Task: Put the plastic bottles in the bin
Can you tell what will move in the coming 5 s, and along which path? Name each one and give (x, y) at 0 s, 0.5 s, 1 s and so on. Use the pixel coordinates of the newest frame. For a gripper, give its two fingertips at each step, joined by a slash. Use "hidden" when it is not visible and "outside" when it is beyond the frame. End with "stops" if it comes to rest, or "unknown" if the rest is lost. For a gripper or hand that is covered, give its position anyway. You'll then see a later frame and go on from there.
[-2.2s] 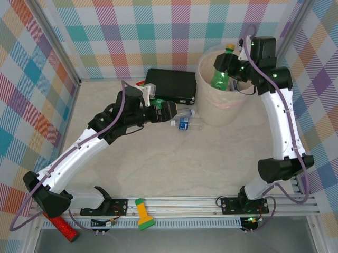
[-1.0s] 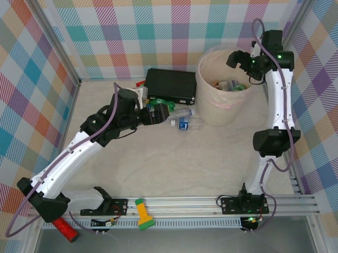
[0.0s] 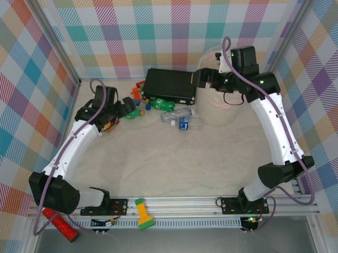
amber bottle with red label: (109, 124) (109, 124) (110, 126) (115, 129) (118, 131) (119, 129) (121, 126) (134, 119) (144, 114) (154, 109) (158, 105)
robot's left gripper: (111, 114)/(129, 105) (98, 118)/(113, 107) (100, 120)/(113, 109) (108, 126)/(121, 116) (110, 134)/(125, 128) (114, 136)/(128, 133) (114, 133)/(124, 130) (129, 125)/(139, 123) (143, 115)/(151, 112) (150, 116)/(157, 114) (144, 115)/(158, 110)
robot's right gripper: (194, 79)/(212, 82) (180, 89)/(198, 89) (184, 89)/(202, 90) (181, 89)/(199, 90) (180, 92)/(198, 93) (182, 93)/(199, 94) (179, 98)/(195, 98) (173, 97)/(184, 100) (154, 102)/(163, 107) (142, 103)/(150, 107) (146, 98)/(154, 102)

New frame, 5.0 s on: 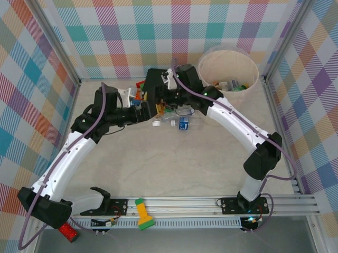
amber bottle with red label: (158, 105) (184, 86) (207, 82) (230, 77) (235, 81) hidden hidden hidden hidden hidden hidden
robot's left gripper: (145, 115)/(158, 110) (130, 113)/(146, 108) (132, 112)/(149, 107) (131, 110)/(148, 105) (133, 109)/(149, 103) (133, 110)/(150, 104) (133, 116)/(149, 110) (127, 121)/(144, 113) (133, 124)/(143, 113) (136, 121)/(142, 111) (137, 120)/(141, 112)
robot's right gripper: (146, 98)/(154, 102) (176, 76)/(185, 81) (218, 59)/(228, 64) (232, 69)/(243, 72) (234, 70)/(253, 75) (231, 67)/(251, 74) (217, 67)/(237, 73) (184, 89)/(204, 91) (178, 96)/(197, 97) (182, 96)/(202, 96) (183, 96)/(203, 95)

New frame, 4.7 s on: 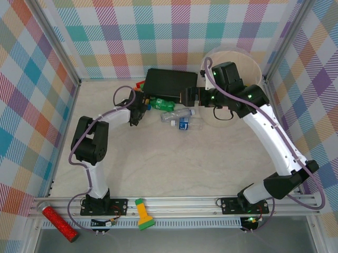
green bottle with yellow cap: hidden (129, 110) (122, 109) (134, 105) (146, 101) (154, 101) (157, 99) (167, 93) (180, 85) (214, 67) (231, 69)
robot's left gripper: (136, 119)/(142, 108) (137, 118)/(140, 113) (131, 120)/(134, 115) (136, 117)/(140, 113) (149, 119)/(154, 117) (157, 119)/(162, 118) (159, 117)/(164, 116) (155, 117)/(169, 114) (144, 108)/(162, 104) (136, 110)/(154, 105) (130, 113)/(148, 108)
robot's right gripper: (183, 98)/(203, 97) (182, 96)/(202, 95) (179, 94)/(199, 93) (173, 91)/(190, 92) (165, 92)/(175, 95) (156, 96)/(164, 101) (153, 100)/(160, 106) (155, 98)/(162, 102) (176, 84)/(184, 88) (208, 67)/(217, 72) (227, 68)/(236, 72)

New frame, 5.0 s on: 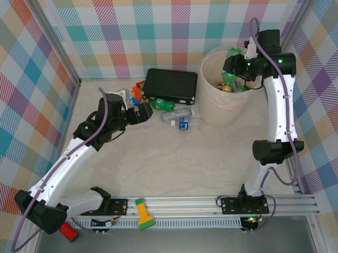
green bottle with yellow cap: (231, 69) (228, 70) (226, 71) (222, 77) (220, 81) hidden hidden (220, 81) stops
robot's left gripper: (131, 113)/(148, 108) (129, 113)/(147, 108) (128, 115)/(146, 109) (128, 115)/(146, 109) (132, 116)/(149, 110) (134, 118)/(152, 112) (143, 126)/(158, 120) (165, 120)/(179, 117) (173, 118)/(186, 117) (177, 118)/(191, 119) (175, 129)/(189, 130)
robot's right gripper: (226, 68)/(235, 72) (225, 70)/(234, 74) (221, 70)/(231, 75) (220, 65)/(237, 73) (218, 70)/(235, 78) (192, 88)/(209, 92) (187, 93)/(204, 98) (196, 98)/(214, 102) (202, 104)/(220, 109) (203, 105)/(221, 111) (203, 106)/(221, 112)

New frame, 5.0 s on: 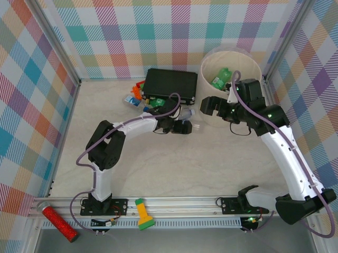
clear bottle with blue label and white cap: (188, 127) (189, 132) (189, 137) (187, 140) (189, 147) (192, 156) (192, 154) (191, 147) (192, 133) (194, 120) (196, 106)
robot's left gripper: (175, 130)/(189, 130) (175, 124)/(190, 126) (179, 126)/(194, 130) (177, 133)/(191, 137) (179, 143)/(192, 151) (178, 153)/(191, 162) (176, 160)/(184, 167) (177, 159)/(181, 162) (182, 138)/(187, 141) (186, 121)/(192, 122) (191, 119)/(196, 119)
robot's right gripper: (203, 106)/(221, 112) (203, 108)/(221, 113) (205, 109)/(223, 115) (204, 110)/(222, 116) (204, 109)/(221, 115) (204, 110)/(222, 116) (206, 112)/(223, 119) (206, 112)/(224, 119) (205, 100)/(219, 108) (198, 94)/(208, 102) (193, 94)/(201, 101)

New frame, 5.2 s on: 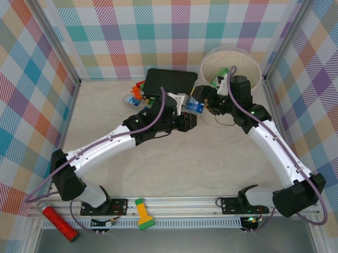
clear bottle with blue label and white cap: (197, 101) (209, 89) (221, 77) (242, 63) (259, 64) (257, 68) (245, 74) (232, 81) stops
robot's left gripper: (192, 119)/(196, 119) (190, 117)/(200, 118) (168, 107)/(186, 107) (150, 108)/(169, 107) (138, 108)/(159, 107) (138, 109)/(159, 108) (138, 110)/(158, 109) (138, 111)/(158, 110) (141, 110)/(159, 108) (155, 113)/(171, 114) (160, 111)/(175, 113)
robot's right gripper: (191, 94)/(200, 101) (193, 93)/(200, 98) (212, 72)/(221, 78) (240, 55)/(248, 61) (259, 54)/(268, 61) (253, 62)/(261, 69) (242, 61)/(255, 75) (244, 58)/(257, 72) (229, 64)/(245, 75) (217, 75)/(234, 83) (221, 75)/(238, 83)

